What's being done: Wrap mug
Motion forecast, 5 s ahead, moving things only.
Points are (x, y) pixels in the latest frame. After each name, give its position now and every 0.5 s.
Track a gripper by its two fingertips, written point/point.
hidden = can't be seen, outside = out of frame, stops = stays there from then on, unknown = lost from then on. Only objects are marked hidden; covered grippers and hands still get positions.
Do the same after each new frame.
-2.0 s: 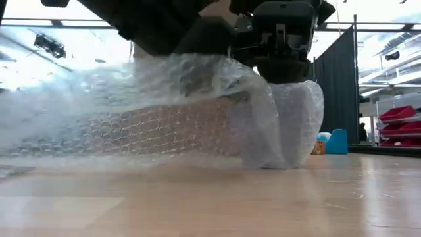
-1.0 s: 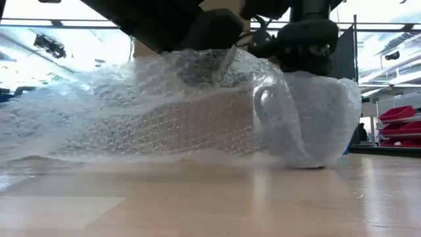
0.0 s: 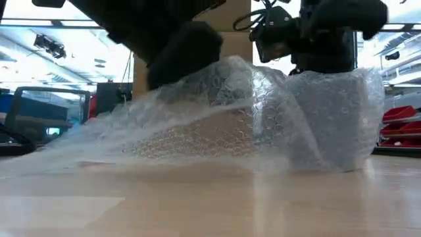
dark gray mug: (316, 124) (337, 124) (359, 125) (338, 119) (330, 117) (329, 118) (329, 118) (323, 119) (316, 121) stops
clear bubble wrap sheet: (229, 118) (220, 107) (210, 95) (229, 105) (237, 111) (237, 109) (221, 110) (217, 113) (217, 117) (211, 116) (206, 115)
left gripper: (220, 105)/(215, 103) (213, 136)/(206, 134) (205, 166)/(196, 165) (203, 158)/(195, 156) (204, 156)/(196, 155) (206, 157)/(198, 156) (207, 150)/(199, 149) (194, 113)/(187, 111) (177, 69)/(172, 66) outside outside
right gripper: (318, 112)/(326, 112) (335, 102)/(344, 102) (352, 92)/(362, 92) (344, 97)/(353, 97) (329, 92)/(337, 92) (307, 44)/(316, 43) (321, 91)/(330, 91) (318, 84)/(325, 84) (308, 57)/(314, 57) (308, 76)/(314, 76) (311, 114)/(319, 114)

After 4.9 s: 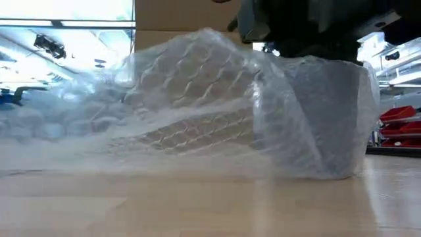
dark gray mug: (313, 121) (313, 121) (313, 121) (313, 121) (313, 121) (313, 121) (311, 121) (289, 123) (284, 124) (278, 126) (272, 127)
clear bubble wrap sheet: (203, 113) (220, 124) (212, 130) (195, 132) (178, 134) (168, 113) (181, 87) (161, 99) (158, 94) (155, 90) (153, 86)
left gripper: outside outside (0, 142)/(0, 135) (11, 112)/(8, 107) (23, 83)/(15, 79) (89, 71)/(79, 67) (161, 74)/(151, 71) (181, 76)/(170, 72) (183, 69)/(173, 66) (185, 63)/(176, 59) (187, 56)/(179, 53)
right gripper: (312, 115)/(320, 115) (307, 109)/(314, 109) (307, 39)/(314, 40) (345, 40)/(352, 42) (382, 42)/(391, 44) (420, 66)/(420, 68) (370, 169)/(378, 174) (349, 140)/(357, 146) (328, 116)/(336, 124) (308, 93)/(315, 101) (288, 69)/(294, 79)

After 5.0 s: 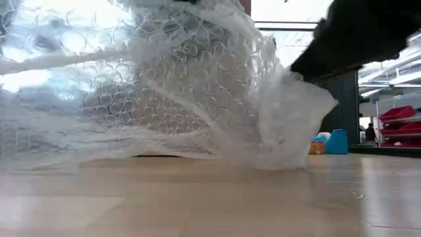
clear bubble wrap sheet: (153, 86) (155, 83) (181, 86) (224, 86) (244, 96) (252, 100) (251, 102) (242, 107) (236, 107) stops
left gripper: (187, 56)/(179, 53) (199, 57)/(191, 55) (217, 53)/(208, 50) (245, 45)/(237, 44) (294, 32)/(285, 32) (309, 26)/(300, 28) (296, 22)/(287, 23) (268, 37)/(256, 35) (203, 18)/(194, 14) outside (70, 111)/(55, 111)
right gripper: (288, 69)/(294, 79) (303, 157)/(305, 119) (309, 108)/(314, 77) (350, 66)/(353, 50) (376, 29)/(373, 19) (385, 37)/(370, 22) (337, 56)/(327, 37) (288, 68)/(284, 63) (274, 70)/(271, 64) stops

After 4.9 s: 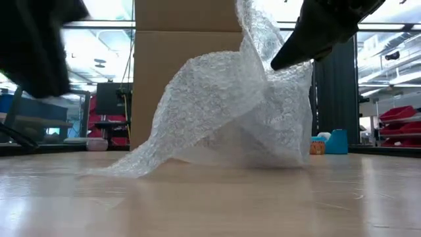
clear bubble wrap sheet: (236, 107) (236, 107) (236, 105) (234, 97) (248, 93) (252, 98) (255, 103) (254, 106) (257, 104) (257, 107) (257, 111)
left gripper: (64, 94)/(41, 97) (94, 180)/(112, 170) (118, 178)/(126, 176) (158, 45)/(162, 43) (206, 34)/(211, 31) (246, 37)/(251, 34) (262, 38)/(268, 35) (267, 46)/(272, 44) (277, 51)/(282, 47) (250, 49)/(256, 45) (234, 61)/(240, 58)
right gripper: (274, 70)/(271, 65) (274, 70)/(271, 65) (279, 72)/(276, 65) (279, 71)/(277, 67) (280, 69)/(278, 65) (270, 79)/(267, 75) (269, 92)/(265, 88) (266, 92)/(263, 88) (280, 68)/(276, 64) (278, 72)/(274, 68) (268, 90)/(264, 86)

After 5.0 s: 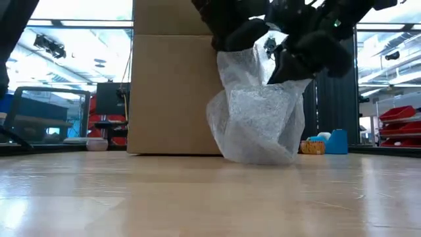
dark gray mug: (264, 129) (264, 129) (265, 129) (267, 129) (273, 129) (279, 130) (287, 130) (292, 130) (293, 130) (293, 130) (297, 130)
clear bubble wrap sheet: (257, 111) (257, 105) (260, 102) (262, 103) (266, 104) (272, 105) (277, 107) (278, 108) (278, 107) (281, 109) (288, 109)
left gripper: (234, 61)/(240, 58) (250, 65)/(256, 62) (272, 47)/(277, 45) (285, 44)/(289, 41) (291, 43)/(294, 40) (295, 41)/(299, 39) (300, 42)/(303, 39) (297, 38)/(301, 36) (294, 36)/(297, 33) (295, 35)/(298, 31) (297, 33)/(299, 29)
right gripper: (268, 90)/(264, 86) (283, 75)/(279, 71) (271, 88)/(268, 84) (261, 96)/(258, 92) (264, 96)/(261, 93) (270, 96)/(267, 92) (279, 97)/(275, 94) (280, 98)/(276, 94) (282, 86)/(279, 83) (287, 91)/(284, 88) (294, 96)/(289, 93)

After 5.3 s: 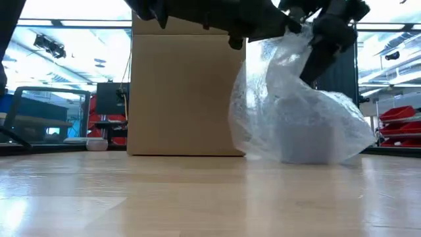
clear bubble wrap sheet: (295, 106) (297, 105) (292, 107) (301, 103) (303, 103) (297, 107) (301, 107) (302, 107) (303, 108) (304, 111) (303, 113)
left gripper: (299, 32)/(301, 28) (299, 30)/(301, 27) (299, 29)/(301, 26) (299, 28)/(301, 24) (300, 28)/(302, 24) (300, 28)/(302, 24) (300, 28)/(302, 24) (300, 27)/(302, 24) (299, 31)/(301, 28) (300, 40)/(302, 37) (306, 44)/(308, 41)
right gripper: (300, 87)/(296, 84) (308, 91)/(303, 88) (313, 113)/(308, 111) (315, 86)/(310, 82) (314, 70)/(310, 67) (321, 110)/(315, 109) (320, 100)/(315, 98) (322, 71)/(314, 66) (326, 51)/(312, 41) (325, 42)/(310, 30) (325, 57)/(314, 45)

